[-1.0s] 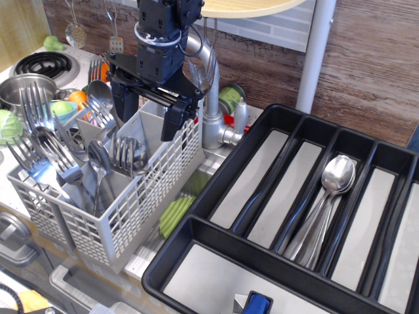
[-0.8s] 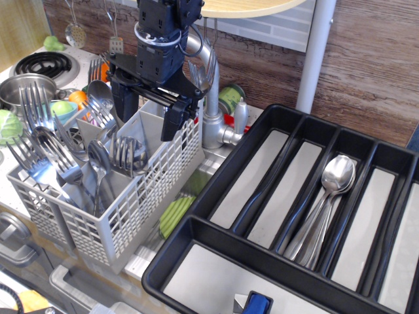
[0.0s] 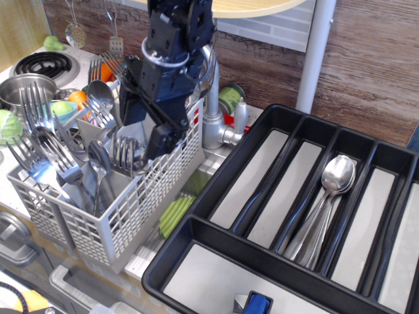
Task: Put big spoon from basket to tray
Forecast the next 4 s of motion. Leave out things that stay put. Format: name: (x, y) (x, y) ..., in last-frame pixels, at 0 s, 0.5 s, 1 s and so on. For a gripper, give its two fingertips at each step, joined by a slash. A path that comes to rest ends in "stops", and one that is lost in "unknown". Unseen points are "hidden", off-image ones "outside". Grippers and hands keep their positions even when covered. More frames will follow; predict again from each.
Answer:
big silver spoon: (136, 178) (134, 178) (127, 177) (125, 165) (129, 126) (182, 113) (234, 118) (273, 149) (297, 162)
black robot gripper: (130, 124)/(152, 158) (126, 135)/(140, 164) (127, 148)/(132, 159) (135, 136)/(142, 145) (153, 87)/(164, 94) (199, 62)/(215, 67) (255, 58)/(268, 60) (290, 102)/(304, 101) (308, 121)/(322, 118)

